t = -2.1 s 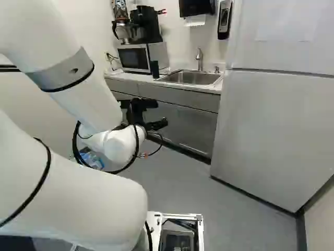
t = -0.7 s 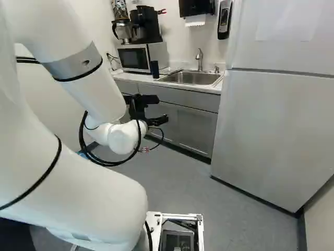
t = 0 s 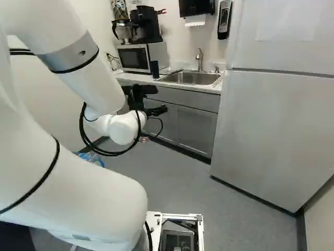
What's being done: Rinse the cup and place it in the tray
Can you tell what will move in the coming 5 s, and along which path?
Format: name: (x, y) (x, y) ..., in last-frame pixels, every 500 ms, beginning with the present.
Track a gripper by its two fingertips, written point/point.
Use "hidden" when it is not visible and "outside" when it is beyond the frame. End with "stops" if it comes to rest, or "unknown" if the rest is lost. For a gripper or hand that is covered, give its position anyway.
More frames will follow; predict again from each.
black two-finger gripper: (134, 107)/(165, 106) (133, 99)/(164, 98) (132, 94)/(164, 93) (131, 88)/(164, 87) (130, 83)/(164, 82) (130, 78)/(164, 77) (129, 73)/(163, 72) (129, 67)/(163, 66) (129, 62)/(163, 61) (129, 57)/(163, 57) (129, 52)/(163, 52)

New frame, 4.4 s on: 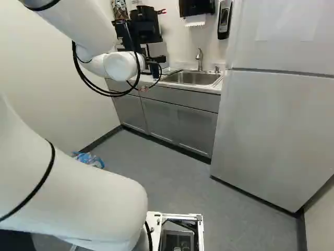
black two-finger gripper: (129, 58)/(163, 58) (129, 53)/(163, 53) (129, 48)/(162, 48) (129, 43)/(162, 42) (129, 38)/(162, 38) (129, 36)/(162, 36) (129, 33)/(162, 33) stops

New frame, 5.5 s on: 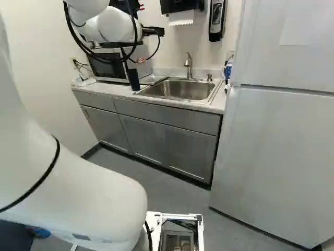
metal faucet handle: (189, 55) (185, 56) (181, 57) (177, 58) stops
black two-finger gripper: (129, 32)/(162, 32) (129, 32)/(162, 32) (129, 32)/(162, 32) (129, 32)/(162, 32) (129, 32)/(162, 32) (131, 33)/(163, 33) (135, 37)/(164, 37) (139, 42)/(166, 41) (143, 46)/(169, 46) (146, 51)/(171, 50) (150, 55)/(173, 54)

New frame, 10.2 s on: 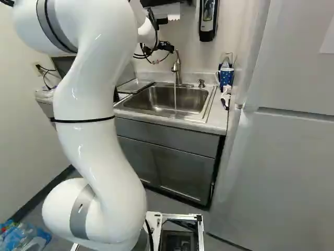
black two-finger gripper: (150, 54)/(172, 53) (148, 55)/(171, 53) (148, 55)/(171, 53) (148, 56)/(171, 54) (148, 57)/(172, 56) (148, 59)/(172, 58) (148, 62)/(172, 61) (148, 65)/(173, 65) (148, 70)/(173, 70) (148, 75)/(173, 75) (148, 80)/(173, 80)

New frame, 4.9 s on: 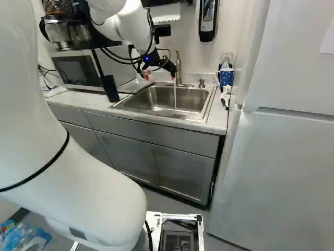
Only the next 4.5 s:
black two-finger gripper: (148, 79)/(173, 79) (146, 82)/(171, 81) (142, 82)/(167, 81) (133, 83)/(158, 81) (123, 83)/(149, 81) (114, 84)/(140, 81) (105, 85)/(132, 81) (102, 87)/(129, 83) (104, 90)/(129, 86) (105, 93)/(129, 89)

